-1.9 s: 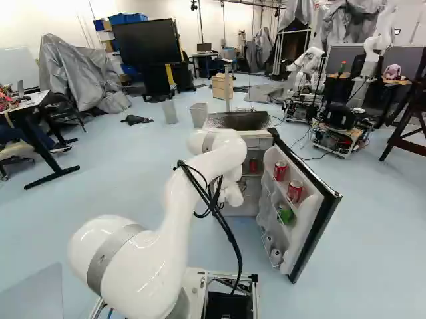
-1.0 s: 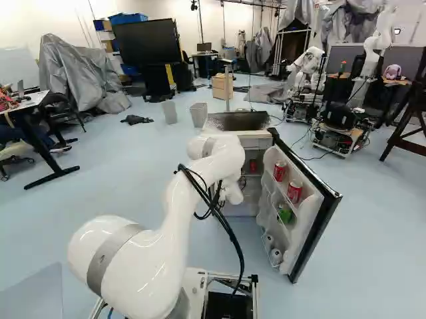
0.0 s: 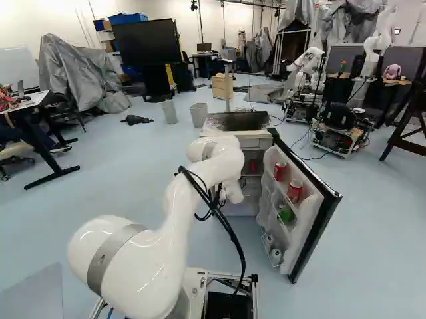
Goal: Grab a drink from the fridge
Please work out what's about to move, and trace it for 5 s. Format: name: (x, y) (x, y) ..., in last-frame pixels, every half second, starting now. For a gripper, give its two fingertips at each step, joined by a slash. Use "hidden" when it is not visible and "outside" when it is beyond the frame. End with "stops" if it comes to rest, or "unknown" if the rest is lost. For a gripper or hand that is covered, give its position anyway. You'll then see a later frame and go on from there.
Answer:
robot's right gripper: (223, 162)/(229, 160) (223, 160)/(229, 158) (222, 161)/(229, 160) (222, 165)/(228, 164) (221, 165)/(228, 164) (220, 165)/(227, 165) (221, 163)/(229, 163) (223, 158)/(231, 158) (223, 155)/(231, 155) (222, 153)/(231, 153) (223, 148)/(232, 148)

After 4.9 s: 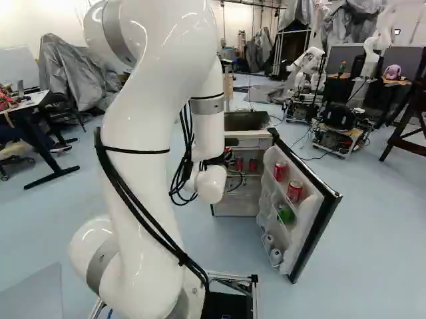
red soda can: (227, 155) (228, 149) (228, 143) (228, 137) (229, 131) (229, 129) (230, 125) (230, 122) stops
robot's right gripper: (222, 149)/(231, 149) (224, 143)/(233, 143) (224, 135)/(233, 135) (224, 131)/(234, 130) (225, 126)/(234, 125) (226, 125)/(234, 125) (226, 120)/(235, 119) (226, 117)/(235, 116) (226, 115)/(235, 114) (227, 113)/(235, 112) (227, 117)/(235, 116)

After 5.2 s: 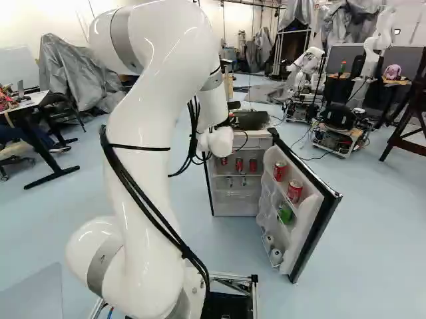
robot's right gripper: (227, 117)/(235, 116) (224, 118)/(238, 116) (219, 120)/(242, 118) (223, 121)/(248, 119) (239, 128)/(265, 129) (258, 135)/(285, 143) (271, 143)/(297, 158) (283, 139)/(310, 156) (295, 133)/(322, 151) (302, 131)/(329, 150) (305, 136)/(331, 155)

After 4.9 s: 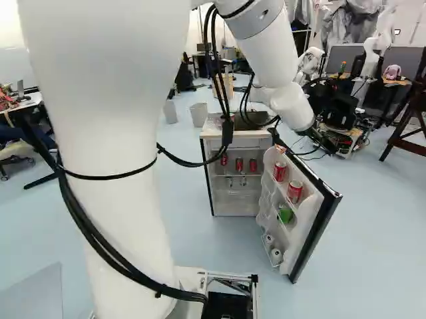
black mini fridge door: (296, 205) (296, 205) (296, 205) (296, 205) (296, 205) (294, 206) (288, 207) (275, 208) (263, 207) (257, 204) (251, 201)
robot's right gripper: (305, 135)/(331, 154) (306, 142)/(331, 161) (307, 147)/(331, 168) (308, 153)/(332, 175) (304, 158)/(327, 181) (302, 159)/(325, 182) (297, 160)/(319, 183) (291, 161)/(313, 185) (285, 161)/(307, 185) (279, 161)/(300, 184) (276, 163)/(297, 186)

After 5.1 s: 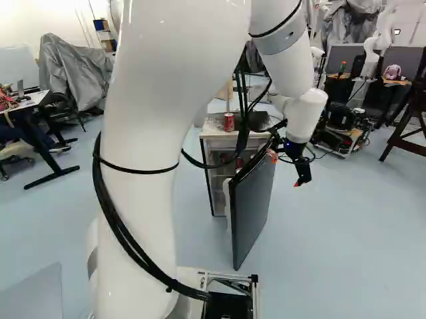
black mini fridge door: (250, 201) (248, 199) (247, 197) (245, 196) (242, 193) (239, 188) (238, 185) (238, 183) (238, 180) (238, 178) (238, 177)
robot's right gripper: (275, 164)/(296, 187) (272, 166)/(292, 188) (265, 165)/(286, 186) (259, 163)/(280, 182) (253, 160)/(273, 179) (247, 158)/(267, 175) (242, 156)/(263, 172) (238, 153)/(259, 168) (235, 151)/(255, 164) (232, 148)/(253, 161) (231, 147)/(251, 158)

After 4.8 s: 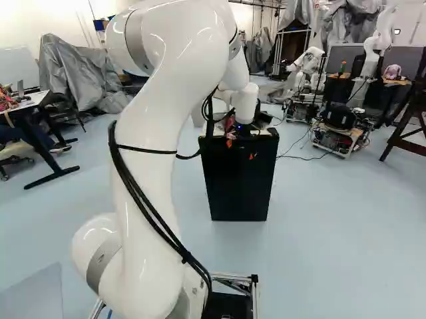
robot's right gripper: (231, 147)/(251, 159) (230, 148)/(250, 160) (231, 149)/(252, 161) (234, 145)/(256, 155) (232, 137)/(256, 145) (226, 128)/(251, 130) (216, 118)/(242, 115) (211, 117)/(236, 111) (212, 122)/(237, 118) (215, 127)/(239, 123) (217, 126)/(240, 122)

